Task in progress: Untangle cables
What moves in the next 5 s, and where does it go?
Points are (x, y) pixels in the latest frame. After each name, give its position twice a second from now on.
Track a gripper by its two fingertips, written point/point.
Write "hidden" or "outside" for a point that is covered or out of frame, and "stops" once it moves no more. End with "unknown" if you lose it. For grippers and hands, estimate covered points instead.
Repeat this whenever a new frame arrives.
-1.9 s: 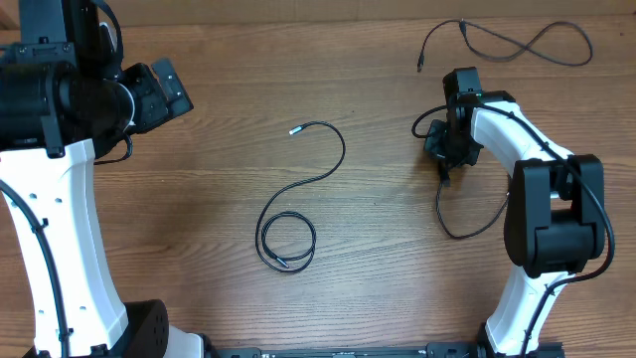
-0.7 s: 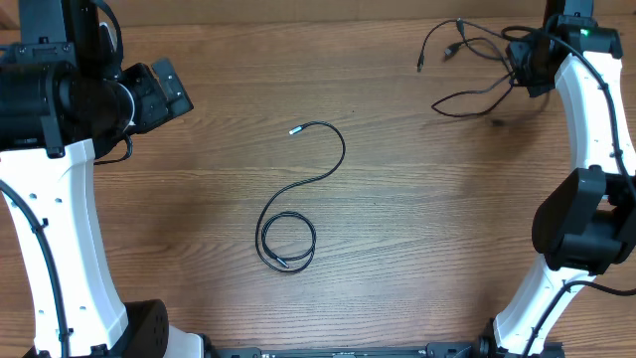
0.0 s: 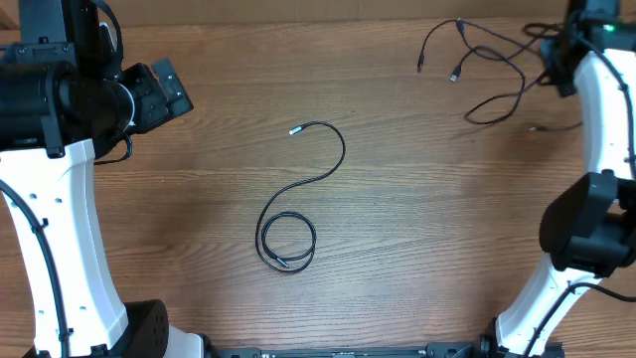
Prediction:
black USB cable: (515, 93) (527, 103) (525, 104) stops
robot's right gripper: (563, 71)/(563, 71) (567, 65)/(582, 90) (539, 71)/(559, 98) (541, 97)/(544, 101) (536, 100)/(545, 110) (559, 94)/(573, 111) (536, 122)/(543, 130) (538, 116)/(538, 116) (512, 112)/(512, 112) (482, 113)/(508, 144) (530, 33)/(552, 69)

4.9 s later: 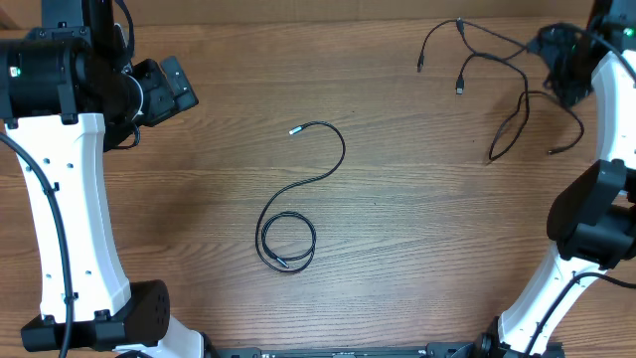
black USB cable: (521, 105) (521, 105) (521, 105) (521, 105) (521, 105) (521, 110) (521, 116) (519, 125) stops
robot's right gripper: (531, 49)/(555, 87) (465, 24)/(489, 47) (461, 52)/(480, 66) (457, 56)/(479, 65) (464, 68)/(467, 69) (464, 74)/(464, 74) (461, 86)/(461, 86) (444, 82)/(478, 96) (526, 98)/(547, 114) (514, 103)/(535, 116) (513, 135)/(530, 144)

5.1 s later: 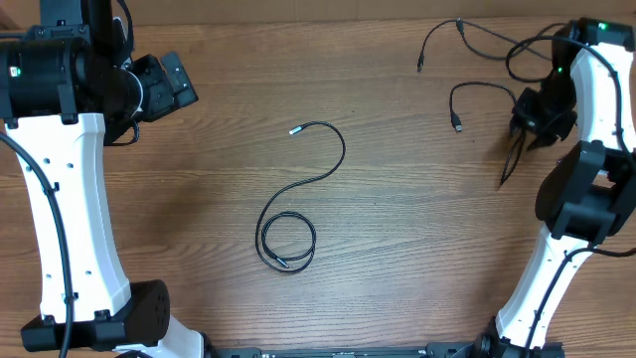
black USB cable: (517, 126) (517, 121) (517, 111) (518, 104) stops
robot's right gripper: (511, 142)/(526, 149) (514, 134)/(514, 134) (514, 108)/(514, 108) (507, 110)/(507, 110) (500, 115)/(500, 115) (502, 89)/(523, 110) (536, 62)/(539, 66) (523, 106)/(523, 106) (519, 117)/(519, 117) (506, 122)/(506, 122) (506, 117)/(506, 117)

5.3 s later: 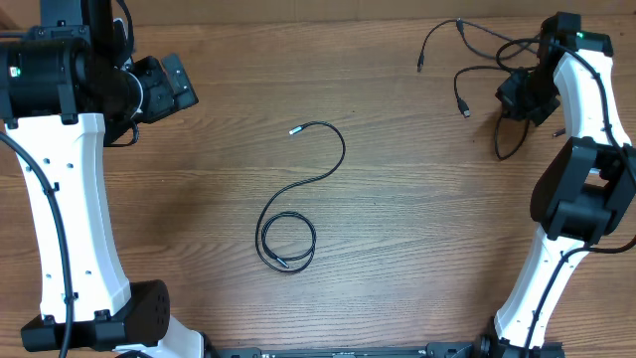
robot's right gripper: (505, 115)/(505, 116) (505, 114)/(505, 115) (503, 114)/(503, 114) (502, 111)/(502, 111) (497, 110)/(497, 110) (492, 117)/(492, 117) (491, 117)/(491, 117) (506, 104)/(506, 104) (508, 75)/(511, 78) (454, 75)/(475, 88) (454, 80)/(472, 87)

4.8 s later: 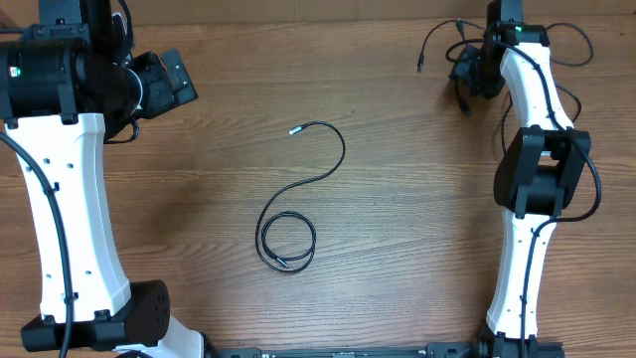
robot's right gripper: (454, 78)/(474, 89) (456, 78)/(470, 82) (448, 84)/(458, 86) (447, 90)/(447, 90) (434, 86)/(453, 92) (490, 73)/(517, 87) (549, 119)/(577, 145) (525, 143)/(546, 164) (502, 157)/(518, 172) (510, 146)/(518, 154) (513, 137)/(520, 144)

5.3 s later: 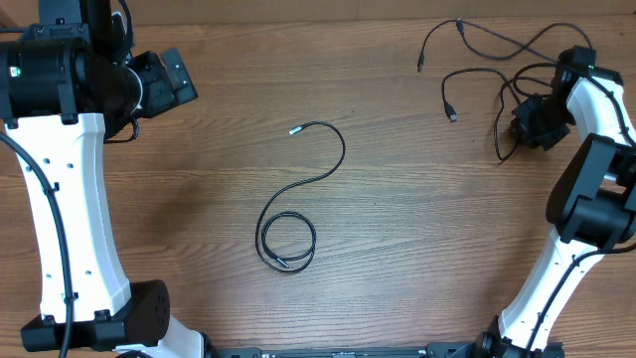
robot's right gripper: (514, 133)/(520, 141) (499, 156)/(515, 171) (501, 155)/(506, 160) (506, 148)/(509, 151) (511, 140)/(511, 141) (499, 128)/(520, 151) (519, 80)/(551, 114) (473, 35)/(511, 59) (441, 56)/(472, 61) (440, 80)/(461, 83) (441, 87)/(456, 89)

